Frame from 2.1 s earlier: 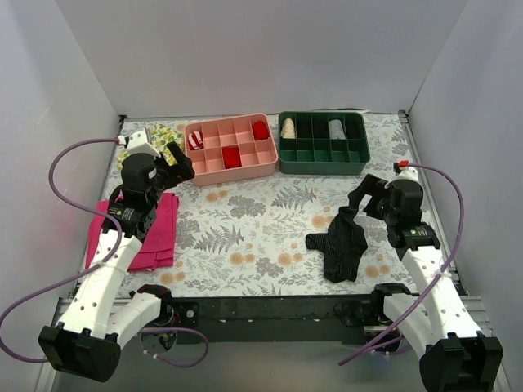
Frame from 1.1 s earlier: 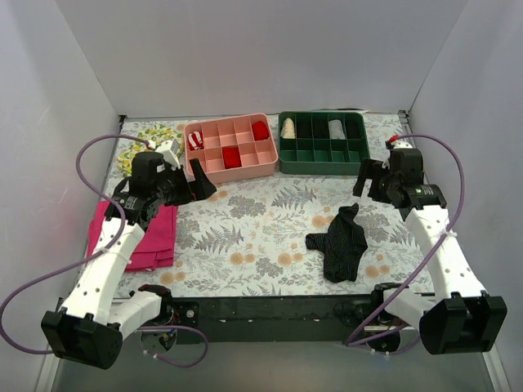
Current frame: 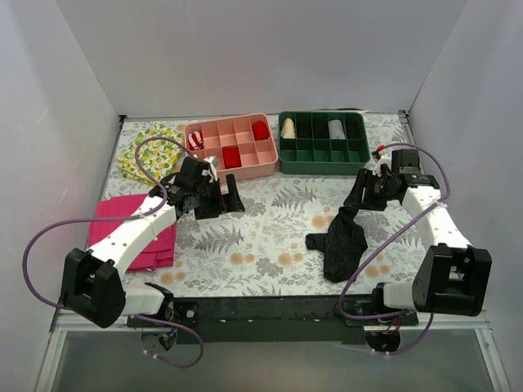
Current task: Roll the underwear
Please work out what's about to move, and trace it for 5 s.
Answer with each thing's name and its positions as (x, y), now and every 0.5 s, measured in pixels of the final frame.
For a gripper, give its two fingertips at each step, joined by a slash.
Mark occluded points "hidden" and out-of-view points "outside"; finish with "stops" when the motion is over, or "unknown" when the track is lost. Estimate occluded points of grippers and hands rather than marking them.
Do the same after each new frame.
black striped underwear: (340, 247) (340, 247) (338, 244) (323, 227) (286, 197) (297, 208) (296, 211) (286, 218) (280, 223) (282, 225) (283, 227)
robot's left gripper: (219, 215)/(245, 209) (219, 215)/(245, 209) (218, 218)/(245, 211) (215, 217)/(241, 209) (200, 203)/(227, 190) (201, 205)/(228, 192) (205, 205)/(232, 194) (200, 206)/(227, 194) (206, 208)/(233, 199) (243, 189)/(267, 186) (255, 207)/(277, 205)
robot's right gripper: (344, 203)/(356, 206) (334, 211)/(349, 213) (340, 215)/(340, 215) (314, 187)/(314, 187) (298, 168)/(298, 168) (303, 159)/(303, 159) (293, 175)/(293, 175) (283, 177)/(283, 177) (306, 249)/(306, 249) (316, 262)/(316, 262) (313, 258)/(313, 258)

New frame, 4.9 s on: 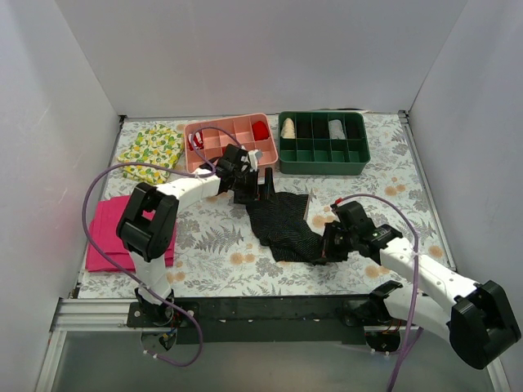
black striped underwear: (283, 227) (284, 228) (261, 241) (261, 241) (261, 241) (261, 241) (261, 241) (263, 244) (264, 241) (260, 232) (242, 229)
robot's left gripper: (255, 204)/(278, 202) (251, 212)/(273, 207) (224, 252)/(248, 242) (229, 209)/(256, 203) (231, 207)/(256, 206) (233, 202)/(255, 203) (242, 207)/(249, 207) (244, 210)/(248, 210) (245, 210)/(246, 210) (235, 183)/(236, 183) (219, 216)/(221, 216)
robot's right gripper: (313, 258)/(313, 258) (314, 248)/(314, 248) (312, 232)/(312, 232) (314, 237)/(320, 237) (312, 231)/(319, 233) (312, 224)/(319, 226) (312, 215)/(321, 219) (309, 213)/(315, 217) (310, 213)/(310, 213) (320, 184)/(320, 184) (312, 201)/(315, 201)

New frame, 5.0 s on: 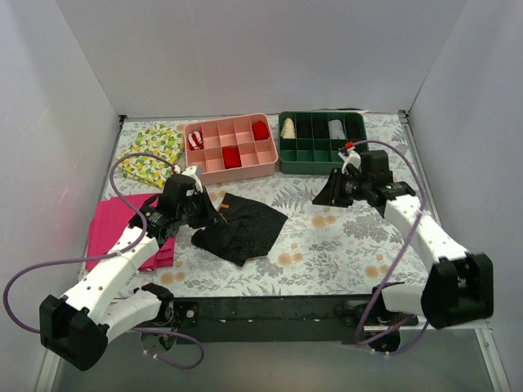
black striped underwear: (242, 229) (242, 229) (246, 231) (271, 246) (271, 247) (272, 246) (273, 241) (255, 212) (275, 237) (270, 245) (270, 238)
robot's left gripper: (219, 216)/(220, 216) (210, 223)/(212, 222) (210, 224)/(212, 223) (222, 219)/(224, 218) (226, 215)/(227, 214) (226, 214)/(228, 213) (225, 206)/(227, 206) (210, 188)/(212, 187) (215, 202)/(217, 201) (228, 207)/(229, 206) (221, 197)/(224, 195)
robot's right gripper: (312, 201)/(315, 201) (271, 207)/(273, 206) (280, 220)/(280, 220) (303, 245)/(313, 245) (285, 208)/(294, 207) (284, 210)/(288, 209) (292, 198)/(292, 198) (310, 189)/(310, 189) (316, 192)/(316, 192) (317, 204)/(317, 204) (313, 192)/(313, 192)

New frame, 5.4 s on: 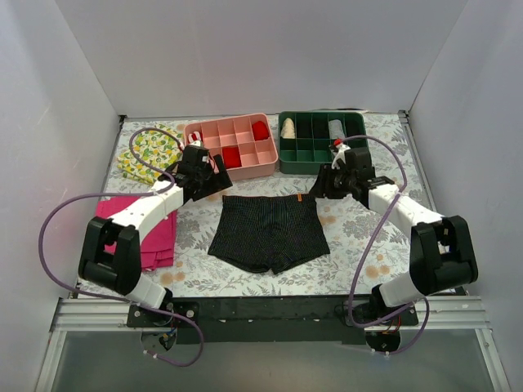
black striped underwear: (269, 233) (269, 235) (269, 240) (271, 242) (273, 243) (271, 241) (266, 237) stops
robot's left gripper: (209, 193)/(231, 184) (223, 234)/(226, 232) (222, 249)/(223, 248) (216, 232)/(228, 225) (235, 213)/(242, 210) (231, 212)/(238, 208) (225, 207)/(232, 205) (219, 201)/(232, 195) (220, 226)/(230, 221) (218, 235)/(227, 230) (217, 236)/(226, 230)
robot's right gripper: (310, 193)/(318, 193) (306, 237)/(306, 237) (307, 249)/(307, 249) (313, 239)/(313, 239) (296, 215)/(296, 215) (297, 219)/(297, 219) (290, 213)/(290, 213) (282, 203)/(282, 203) (267, 246)/(267, 246) (261, 263)/(261, 263) (264, 270)/(264, 270)

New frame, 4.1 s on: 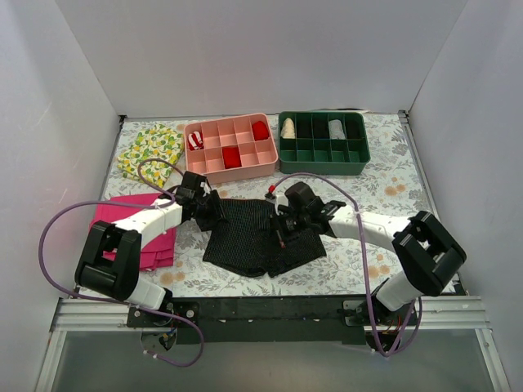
black striped underwear: (265, 236) (265, 237) (265, 238) (264, 238) (263, 238) (263, 238) (262, 238) (259, 237) (254, 236) (250, 235) (247, 235)
robot's left gripper: (220, 227)/(230, 221) (218, 235)/(227, 230) (216, 236)/(226, 231) (212, 235)/(222, 230) (215, 233)/(228, 227) (208, 239)/(228, 228) (214, 208)/(238, 195) (223, 216)/(245, 203) (215, 219)/(237, 206) (202, 220)/(227, 209) (217, 178)/(244, 168)
robot's right gripper: (265, 250)/(265, 250) (261, 264)/(261, 264) (264, 271)/(264, 271) (266, 270)/(266, 270) (259, 269)/(259, 269) (256, 271)/(256, 271) (283, 220)/(301, 218) (307, 229)/(327, 232) (306, 235)/(325, 237) (306, 242)/(325, 243) (309, 235)/(326, 237)

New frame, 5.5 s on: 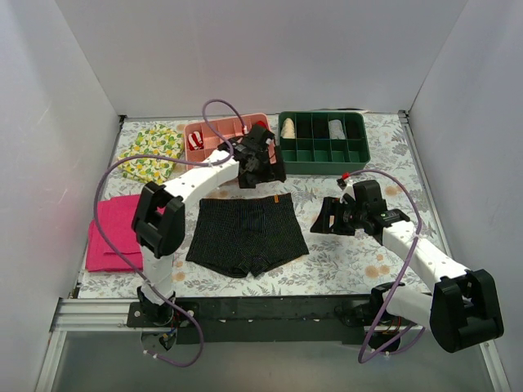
robot's left gripper: (254, 186)/(283, 180) (281, 178)/(307, 173) (285, 184)/(306, 180) (287, 197)/(304, 193) (286, 199)/(304, 195) (286, 199)/(306, 195) (286, 197)/(305, 193) (283, 196)/(300, 192) (285, 198)/(300, 196) (288, 200)/(296, 199) (288, 201)/(294, 200)
robot's right gripper: (311, 229)/(327, 230) (313, 236)/(328, 237) (313, 237)/(326, 238) (313, 236)/(325, 238) (311, 235)/(322, 236) (312, 237)/(322, 239) (312, 238)/(322, 239) (312, 238)/(322, 239) (309, 240)/(319, 242) (306, 244)/(315, 245) (304, 248)/(310, 249)

